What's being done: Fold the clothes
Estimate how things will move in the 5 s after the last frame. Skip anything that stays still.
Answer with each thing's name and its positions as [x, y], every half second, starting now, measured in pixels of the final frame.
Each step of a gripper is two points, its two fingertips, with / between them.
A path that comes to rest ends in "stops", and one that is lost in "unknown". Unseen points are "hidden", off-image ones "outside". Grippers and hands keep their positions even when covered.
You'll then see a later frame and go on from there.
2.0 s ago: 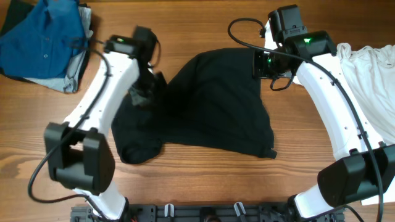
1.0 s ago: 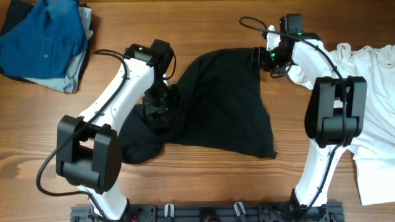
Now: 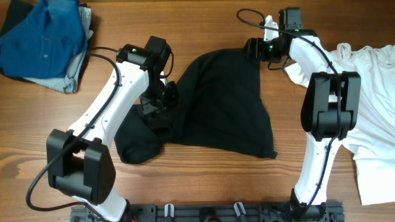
black shirt: [202, 109] [202, 109] [203, 109] [204, 107] [203, 107] [202, 104] [199, 99] [201, 98] [202, 96] stops
robot's left gripper: [167, 117]/[177, 112] [169, 115]/[174, 113] [143, 98]/[153, 92] [153, 105]/[164, 98] [161, 92]/[161, 92] [145, 69]/[145, 69] [128, 50]/[128, 50] [156, 35]/[156, 35] [150, 47]/[150, 47] [141, 39]/[141, 39] [143, 57]/[143, 57]
robot's right gripper: [241, 53]/[258, 56] [248, 57]/[248, 57] [258, 57]/[258, 57] [261, 53]/[261, 53] [262, 53]/[262, 53] [262, 52]/[262, 52] [266, 47]/[266, 47] [267, 47]/[267, 47] [278, 36]/[278, 36] stops

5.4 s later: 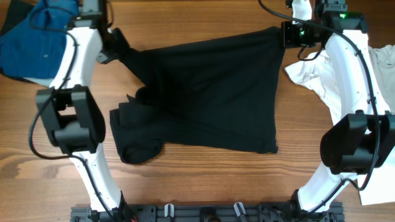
black shirt: [201, 93] [203, 97] [204, 99] [204, 99] [204, 99] [204, 99] [204, 99] [204, 99] [203, 98] [203, 95] [206, 81]
robot's left gripper: [120, 54]/[120, 54] [120, 54]/[121, 53] [189, 52]/[190, 52] [168, 38]/[168, 38] [171, 57]/[171, 57] [173, 47]/[174, 47] [164, 49]/[174, 47] [168, 52]/[168, 52] [163, 41]/[163, 41] [152, 23]/[152, 23] [115, 19]/[115, 19]
robot's right gripper: [278, 38]/[278, 38] [278, 38]/[278, 38] [278, 40]/[278, 40] [273, 42]/[273, 42] [272, 42]/[273, 42] [272, 42]/[273, 42] [272, 42]/[273, 42] [272, 42]/[273, 42] [273, 41]/[273, 41] [275, 39]/[276, 39] [300, 15]/[301, 15]

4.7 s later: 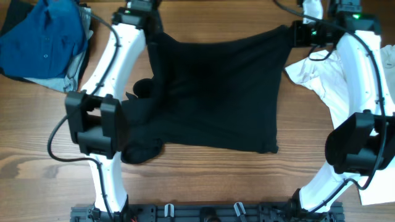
black shirt: [204, 94] [207, 73] [205, 69] [202, 75] [201, 82] [199, 86] [198, 88] [201, 86] [201, 83] stops
robot's left gripper: [140, 24]/[140, 24] [115, 10]/[115, 10] outside [117, 15]/[117, 15] [122, 33]/[122, 33] [128, 52]/[128, 52] [129, 61]/[129, 61] [130, 62]/[130, 62] [130, 59]/[130, 59] [130, 47]/[130, 47] [126, 45]/[126, 45]
robot's right gripper: [287, 35]/[287, 35] [301, 12]/[301, 12] [303, 14]/[303, 14] [297, 35]/[298, 35] [295, 42]/[295, 42] [294, 50]/[294, 50] [284, 66]/[284, 66] [289, 37]/[289, 37] [277, 11]/[278, 11] [281, 19]/[281, 19] [289, 37]/[290, 37]

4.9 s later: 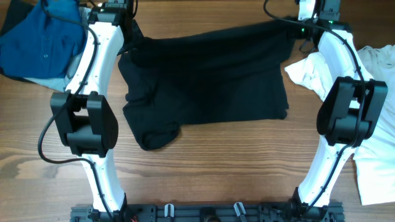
black shirt: [202, 80] [199, 86] [201, 83] [200, 86] [199, 89] stops
robot's left gripper: [126, 44]/[126, 44] [126, 47]/[126, 46] [133, 55]/[133, 55] [143, 68]/[143, 68] [138, 79]/[138, 79] [127, 81]/[127, 81] [128, 84]/[129, 83] [129, 81]/[129, 81] [146, 84]/[147, 84] [154, 96]/[154, 96] [162, 84]/[162, 84]
robot's right gripper: [291, 28]/[291, 28] [284, 50]/[285, 50] [281, 34]/[282, 34] [279, 48]/[279, 49] [281, 66]/[281, 66] [293, 73]/[293, 73] [291, 72]/[294, 73] [285, 65]/[299, 72] [286, 57]/[296, 61] [274, 66]/[279, 67] [295, 40]/[302, 40]

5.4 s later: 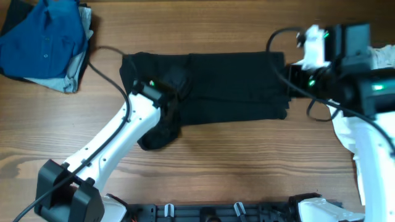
robot's left gripper: [157, 123]/[159, 123] [153, 135]/[164, 133] [151, 143]/[163, 140] [151, 144]/[164, 140] [150, 149]/[164, 144] [151, 154]/[167, 148] [138, 149]/[148, 143] [138, 150]/[148, 144] [145, 145]/[145, 145] [145, 134]/[145, 134] [138, 139]/[138, 139]
robot's right gripper: [276, 81]/[291, 81] [247, 123]/[270, 125] [272, 109]/[295, 123] [271, 107]/[285, 118] [276, 109]/[281, 114] [276, 109]/[281, 114] [276, 111]/[281, 116] [276, 112]/[280, 115] [277, 114]/[278, 114] [285, 110]/[285, 110] [288, 116]/[288, 116]

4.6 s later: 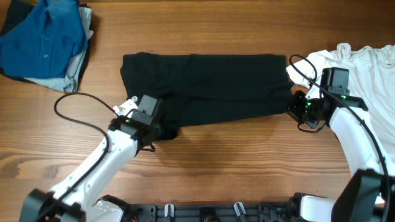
robot's left gripper: [144, 131]/[144, 131] [137, 139]/[137, 138] [136, 133]/[136, 133] [141, 116]/[141, 116] [130, 96]/[130, 96] [136, 90]/[136, 90] [142, 86]/[142, 86] [142, 86]/[142, 86] [142, 94]/[142, 94] stops
robot's right gripper: [287, 110]/[287, 110] [288, 115]/[288, 115] [293, 110]/[293, 111] [294, 111]/[294, 111] [296, 100]/[297, 100] [294, 100]/[294, 100] [292, 88]/[292, 88] [285, 93]/[285, 93] [284, 92]/[284, 92] [285, 85]/[285, 85] [286, 74]/[288, 75]

